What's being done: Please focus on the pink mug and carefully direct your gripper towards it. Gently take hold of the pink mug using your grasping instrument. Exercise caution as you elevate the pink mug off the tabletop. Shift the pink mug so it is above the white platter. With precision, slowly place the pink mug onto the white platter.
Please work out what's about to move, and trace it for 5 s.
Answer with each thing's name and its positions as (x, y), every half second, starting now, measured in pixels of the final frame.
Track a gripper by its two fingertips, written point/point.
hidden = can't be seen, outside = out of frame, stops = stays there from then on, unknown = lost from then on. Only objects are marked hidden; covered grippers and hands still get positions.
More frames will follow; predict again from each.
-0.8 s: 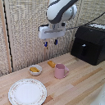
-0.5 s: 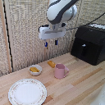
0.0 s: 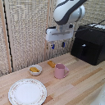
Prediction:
pink mug: (61, 71) (61, 71) (61, 71) (61, 71) (61, 71) (61, 71) (61, 72) (62, 68) (62, 56) (54, 58) (47, 60)
gripper: (63, 46)/(54, 48) (68, 50)/(59, 51) (69, 56)/(60, 57) (72, 62)/(63, 63) (70, 66)/(62, 68) (69, 68)/(63, 70) (67, 69)/(65, 69) (66, 65)/(66, 66) (67, 54)/(66, 54) (61, 52)/(60, 52) (51, 57)/(51, 57)

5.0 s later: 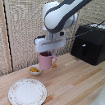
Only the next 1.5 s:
pink mug: (47, 60) (37, 72) (30, 81) (25, 86)
gripper: (51, 57)/(51, 57) (42, 67)/(41, 67) (34, 79)/(33, 79) (28, 84)/(28, 84)

